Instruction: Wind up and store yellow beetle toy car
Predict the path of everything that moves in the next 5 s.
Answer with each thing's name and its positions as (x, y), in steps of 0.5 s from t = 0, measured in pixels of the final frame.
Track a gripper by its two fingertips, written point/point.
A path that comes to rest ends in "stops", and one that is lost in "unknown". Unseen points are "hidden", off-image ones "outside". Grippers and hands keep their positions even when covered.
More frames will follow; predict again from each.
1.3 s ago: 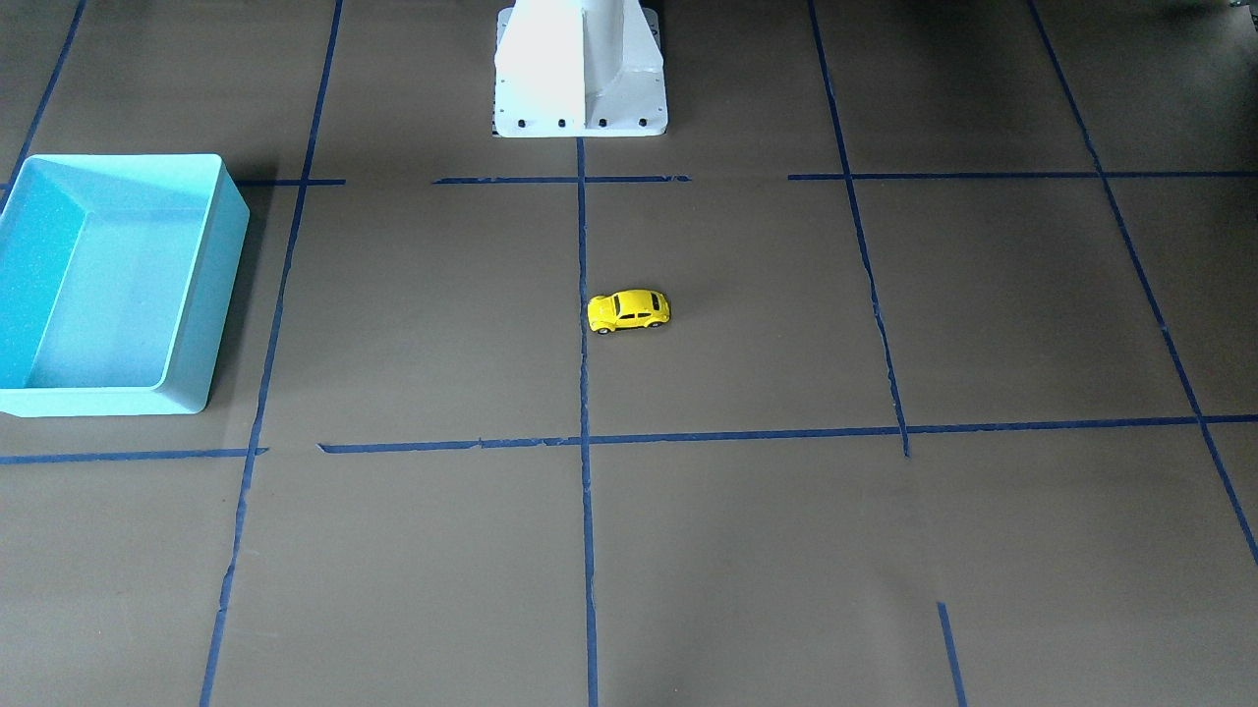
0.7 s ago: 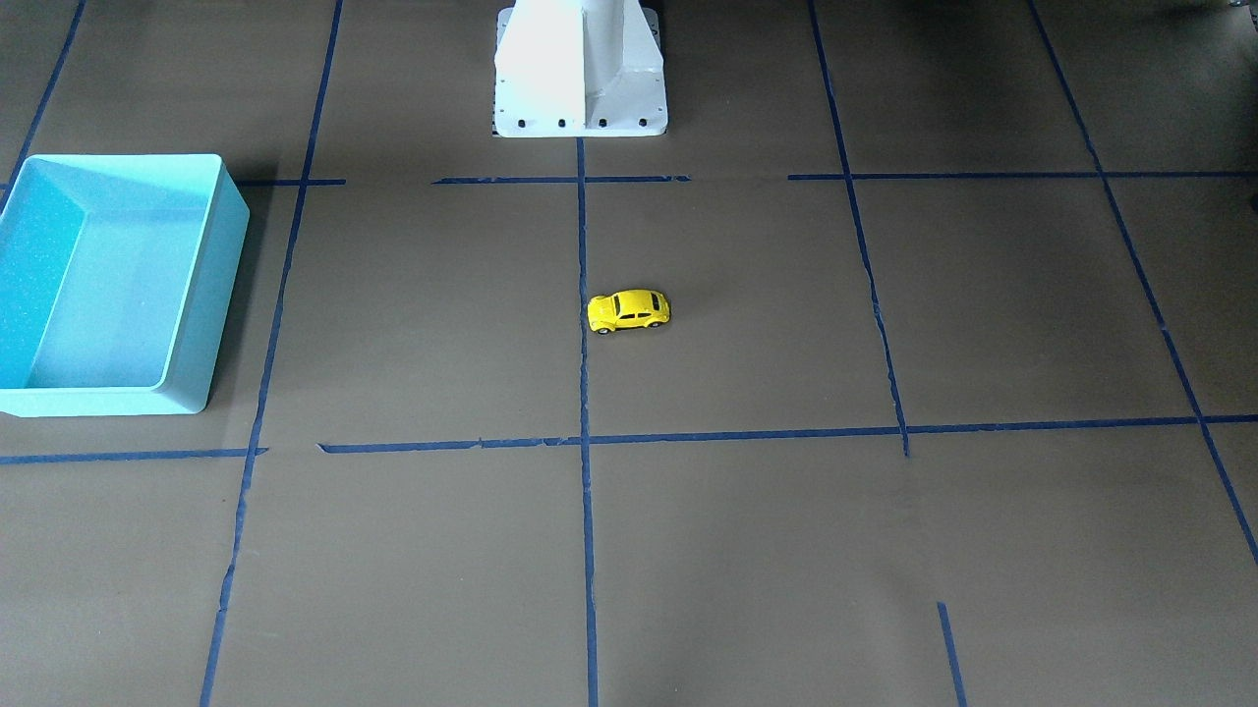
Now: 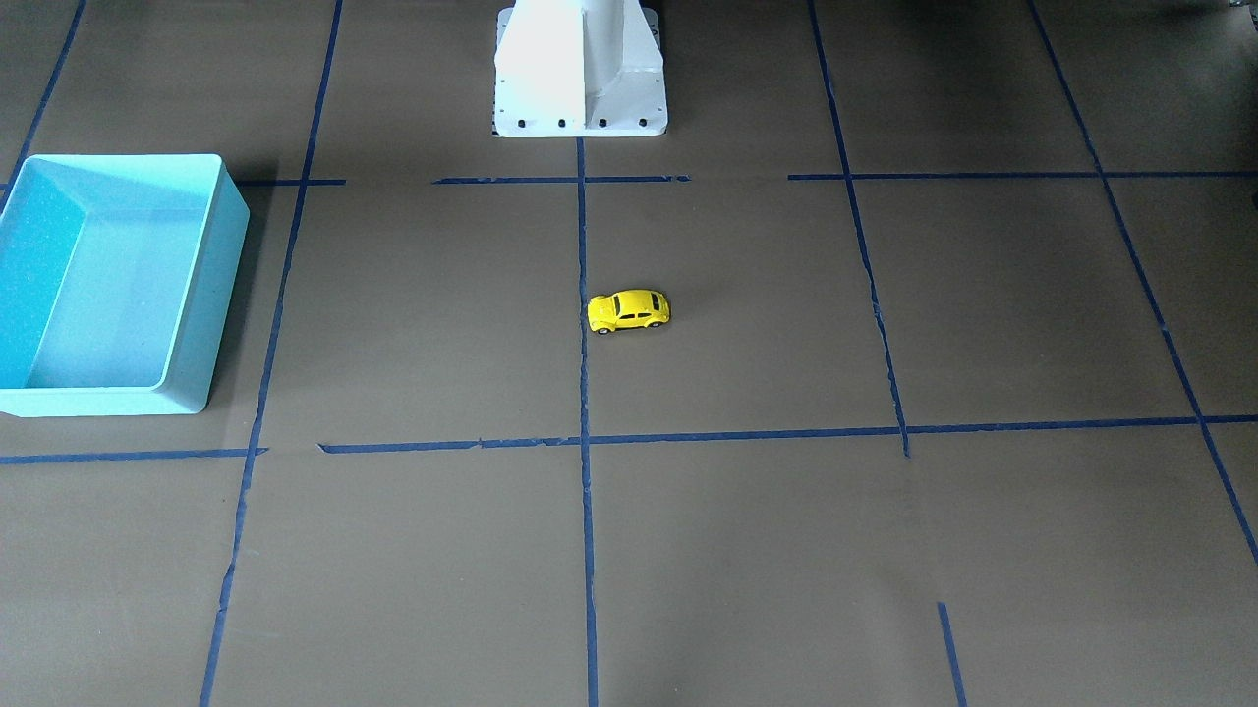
robot's left gripper: outside/(1231, 205) outside/(1234, 203) outside/(1214, 196) (1167, 215)/(1092, 181) (1018, 225)/(959, 174) (903, 259)/(864, 201) (819, 292)/(795, 231) (728, 321)/(717, 256) (653, 302)/(652, 240) (628, 317)/(624, 256) (620, 319)/(612, 260)

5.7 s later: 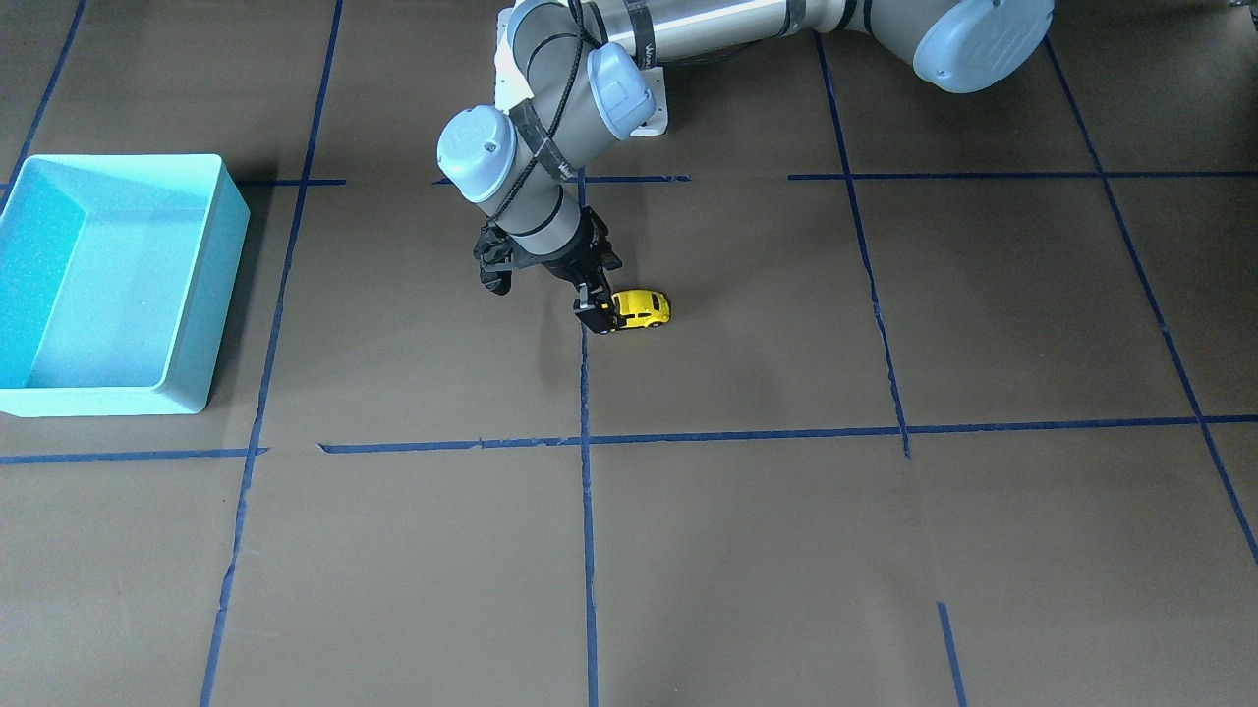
yellow beetle toy car: (629, 310) (629, 310) (629, 310) (627, 308) (625, 304) (622, 300) (614, 295) (602, 289) (590, 283) (609, 284) (629, 286)
robot's left gripper: (614, 317)/(609, 263) (622, 323)/(616, 269) (624, 328)/(617, 277) (616, 324)/(611, 285) (611, 323)/(607, 289) (607, 317)/(604, 288) (599, 288)/(598, 261) (560, 280)/(561, 253) (576, 287)/(576, 260) (585, 292)/(585, 265) (605, 293)/(605, 267)

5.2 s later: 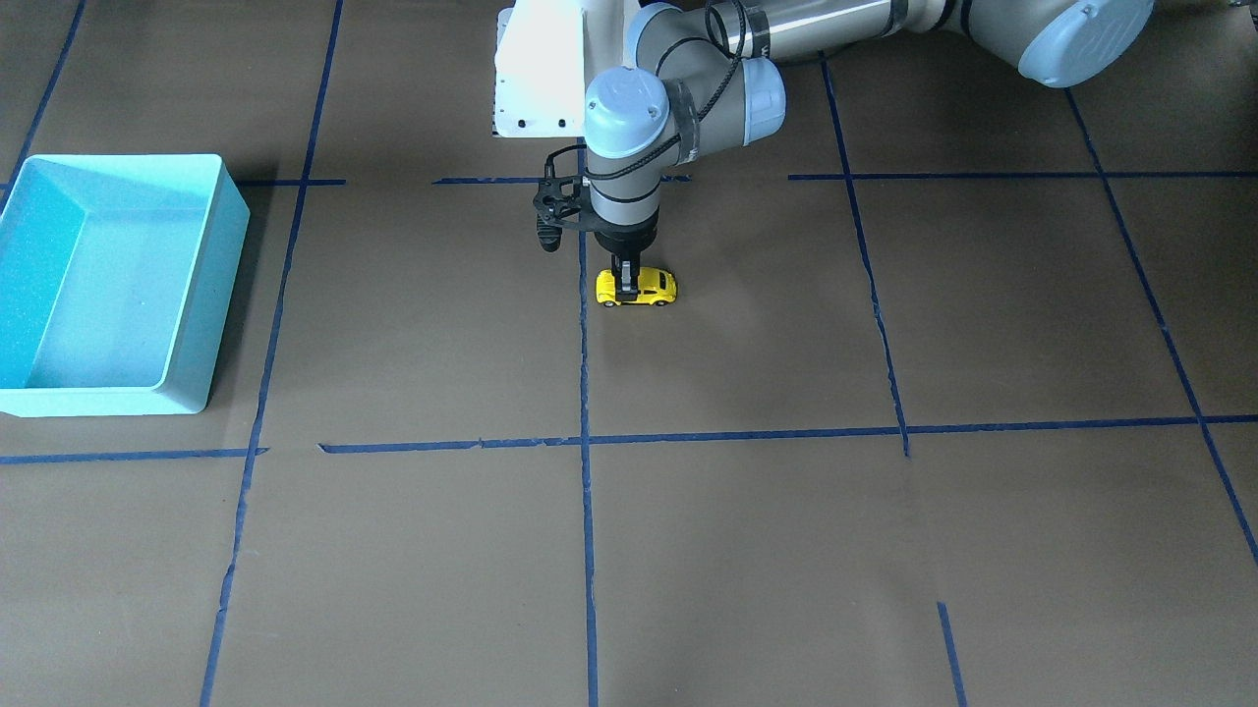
yellow beetle toy car: (637, 287) (656, 282) (573, 282) (439, 284) (304, 287) (280, 287) stops
robot's left gripper: (617, 291)/(616, 265) (641, 285)/(640, 259) (646, 291)/(644, 252) (652, 300)/(648, 244) (704, 309)/(693, 253) (878, 321)/(845, 265) (1140, 300)/(1070, 253) outside outside outside outside
robot's right gripper: outside outside outside outside outside outside outside outside outside (105, 232)/(6, 284) (305, 213)/(251, 275)

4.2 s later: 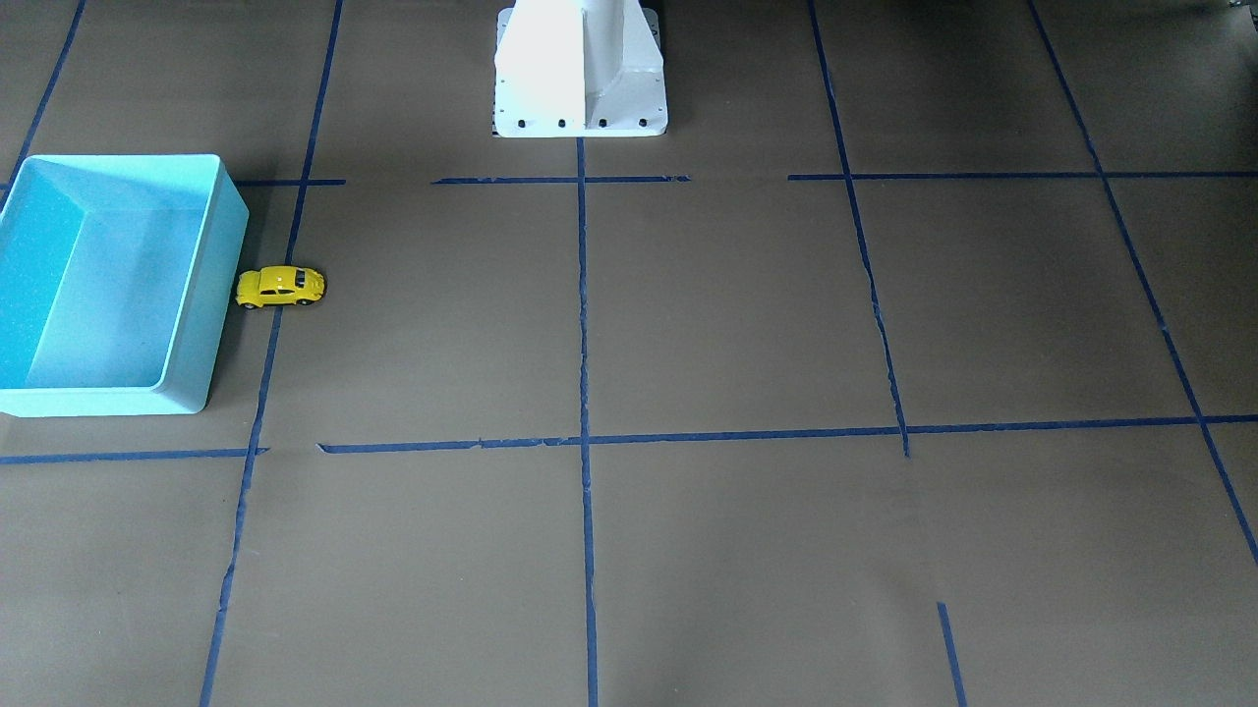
robot's right gripper: outside (188, 228)/(106, 285) (347, 204)/(308, 265) (344, 206)/(328, 262) (312, 220)/(302, 276) (302, 232)/(294, 288) (300, 245)/(292, 300) (299, 247)/(292, 302) (298, 246)/(291, 302) (290, 248)/(282, 304) (281, 252)/(272, 304)

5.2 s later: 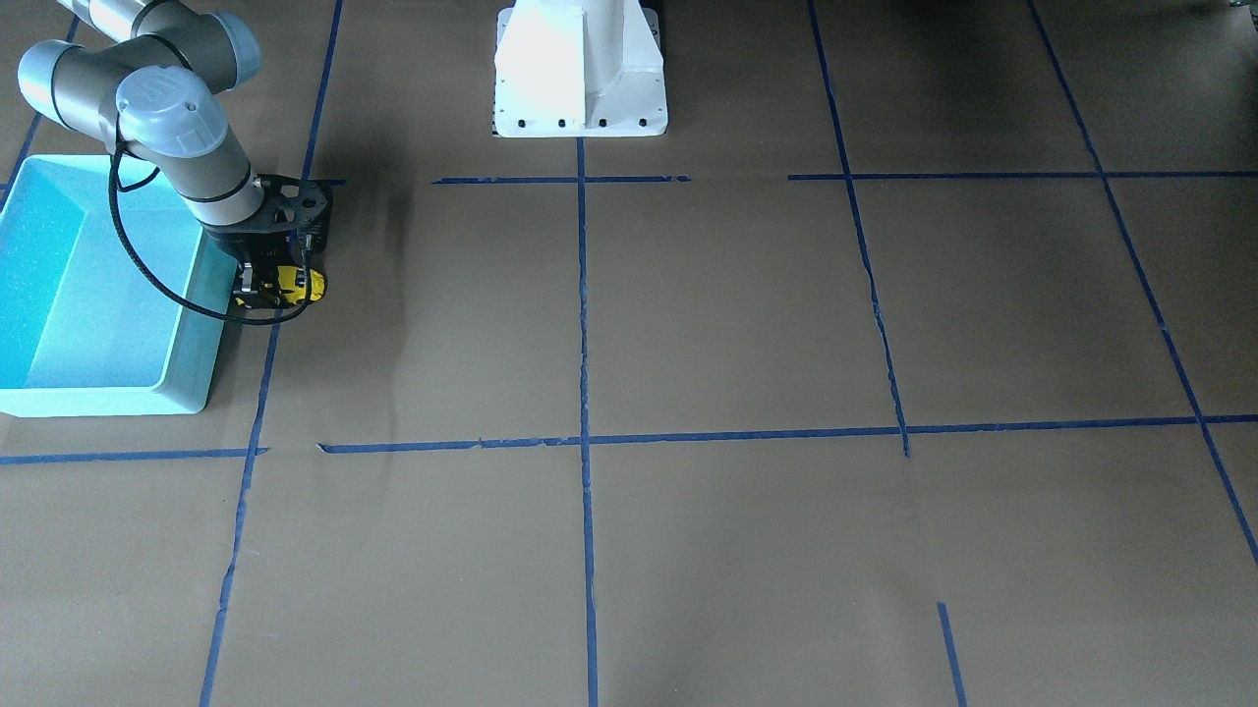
yellow beetle toy car: (279, 287) (268, 268) (257, 248) (155, 246) (63, 255) (102, 265) (140, 275) (146, 277) stops
robot's right gripper: (282, 260)/(276, 298) (291, 253)/(286, 282) (280, 236)/(272, 269) (153, 212)/(144, 247) (35, 244)/(24, 279) (92, 262)/(80, 293) (145, 256)/(135, 285) (151, 255)/(141, 286) (152, 234)/(133, 293) (66, 227)/(24, 291) outside

